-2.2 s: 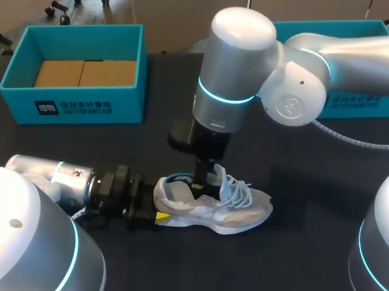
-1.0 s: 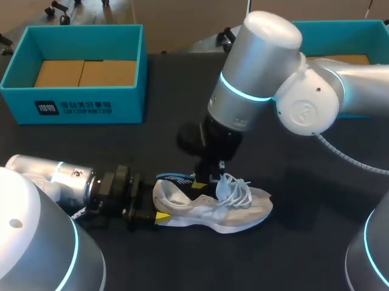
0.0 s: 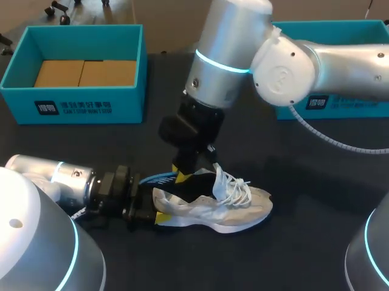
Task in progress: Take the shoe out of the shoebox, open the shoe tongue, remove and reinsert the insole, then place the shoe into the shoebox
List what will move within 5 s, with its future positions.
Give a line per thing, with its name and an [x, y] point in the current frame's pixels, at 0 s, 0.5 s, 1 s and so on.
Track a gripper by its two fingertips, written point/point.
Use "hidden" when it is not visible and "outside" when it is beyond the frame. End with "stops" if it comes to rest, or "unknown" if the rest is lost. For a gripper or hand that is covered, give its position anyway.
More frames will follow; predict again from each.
black and blue insole: [185, 190] [181, 180] [177, 170] [170, 146] [168, 126] [168, 110] [177, 102] [190, 85] [210, 87] [236, 83] [246, 74]
robot's right gripper: [180, 182]/[179, 181] [169, 166]/[168, 165] [168, 165]/[167, 164] [155, 132]/[154, 131] [162, 127]/[162, 126] [161, 100]/[160, 100] [167, 100]/[167, 99] [190, 75]/[190, 74] [201, 73]/[201, 72] [234, 74]/[234, 73] [247, 64]/[247, 63]

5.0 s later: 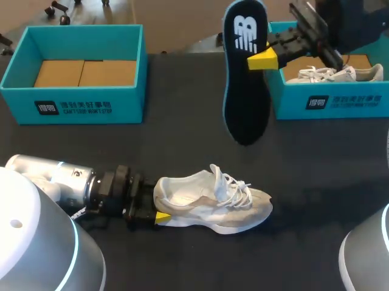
black and blue insole: [246, 74] [256, 87] [258, 93] [257, 98] stops
robot's left gripper: [174, 192]/[171, 215] [174, 192]/[171, 215] [174, 192]/[171, 215] [174, 192]/[171, 215] [167, 190]/[163, 217] [151, 186]/[147, 213] [148, 181]/[143, 208] [144, 174]/[140, 202] [148, 176]/[144, 203] [152, 171]/[150, 198] [158, 163]/[155, 191]
robot's right gripper: [247, 64]/[247, 63] [258, 75]/[257, 74] [260, 81]/[260, 80] [260, 86]/[260, 85] stops

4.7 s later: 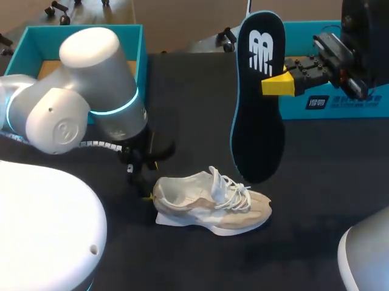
white and beige sneaker: [211, 204] [211, 204] [211, 204] [211, 204] [210, 203] [207, 200] [198, 199] [187, 201] [179, 198] [177, 194] [174, 204]
robot's left gripper: [153, 170]/[150, 197] [164, 159]/[159, 188] [183, 160]/[179, 189] [203, 165]/[200, 194] [202, 178]/[202, 190] [200, 180]/[200, 182] [189, 176]/[188, 177] [181, 168]/[180, 170] [181, 172]/[179, 173] [186, 167]/[184, 168] [186, 186]/[184, 186]

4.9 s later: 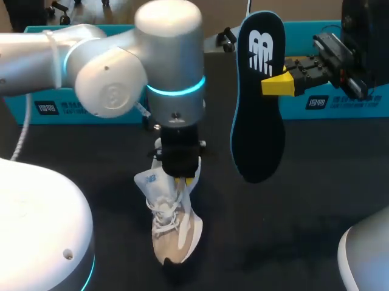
white and beige sneaker: [173, 203] [182, 209] [191, 215] [196, 217] stops
black and blue insole: [258, 99] [258, 99] [258, 99] [258, 99] [258, 99] [258, 99] [258, 99] [258, 99] [258, 99] [262, 96] [260, 90]
robot's left gripper: [186, 182]/[183, 183] [193, 190]/[191, 190] [201, 196]/[199, 196] [211, 201]/[209, 200] [219, 202]/[211, 200] [238, 164]/[203, 166] [228, 107]/[193, 121] [218, 95]/[188, 118] [217, 69]/[199, 98] [204, 63]/[199, 95] [196, 61]/[198, 93]
robot's right gripper: [262, 88]/[262, 87] [262, 88]/[262, 87] [262, 88]/[262, 87] [262, 88]/[262, 87] [262, 88]/[262, 87] [262, 88]/[262, 87] [262, 88]/[262, 87] [262, 88]/[262, 87] [262, 88]/[262, 87] [270, 78]/[270, 78] [265, 68]/[265, 68]

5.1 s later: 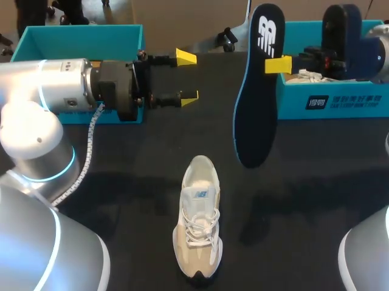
black and blue insole: [259, 89] [266, 74] [263, 72] [260, 69] [258, 68] [258, 69] [252, 70] [246, 70] [239, 73] [232, 76] [232, 79]
robot's left gripper: [196, 61]/[198, 93] [196, 62]/[197, 94] [196, 61]/[197, 93] [196, 61]/[197, 93] [196, 61]/[197, 93] [196, 62]/[198, 93] [202, 64]/[201, 94] [210, 66]/[207, 95] [223, 59]/[220, 88] [227, 60]/[222, 88] [227, 67]/[225, 80]
robot's right gripper: [265, 67]/[265, 67] [271, 52]/[271, 52] [270, 45]/[269, 46] [261, 45]/[260, 45] [257, 42]/[257, 42] [256, 44]/[256, 44] [250, 44]/[250, 44] [242, 43]/[242, 44] [230, 47]/[230, 48] [230, 50]/[230, 51] [231, 53]/[231, 54]

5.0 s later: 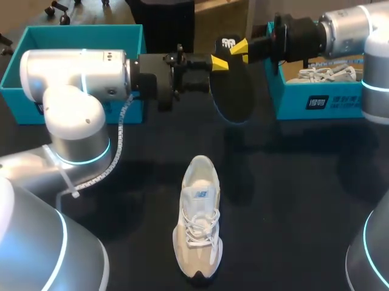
black and blue insole: [232, 79] [230, 82] [230, 81] [212, 81] [199, 72] [198, 59] [196, 51] [195, 53] [196, 60] [198, 68] [197, 72]
robot's left gripper: [227, 67]/[225, 80] [230, 71]/[228, 78] [229, 74]/[228, 76] [211, 73]/[211, 75] [199, 70]/[199, 72] [197, 55]/[197, 58] [196, 52]/[196, 54] [191, 51]/[191, 51] [192, 55]/[192, 54] [196, 58]/[196, 56] [196, 60]/[196, 59]
robot's right gripper: [231, 53]/[231, 54] [230, 56]/[230, 56] [231, 51]/[231, 60] [241, 43]/[240, 75] [243, 43]/[241, 76] [243, 43]/[241, 76] [243, 43]/[241, 76] [243, 43]/[241, 76] [243, 43]/[241, 76] [241, 44]/[242, 76] [234, 33]/[245, 63]

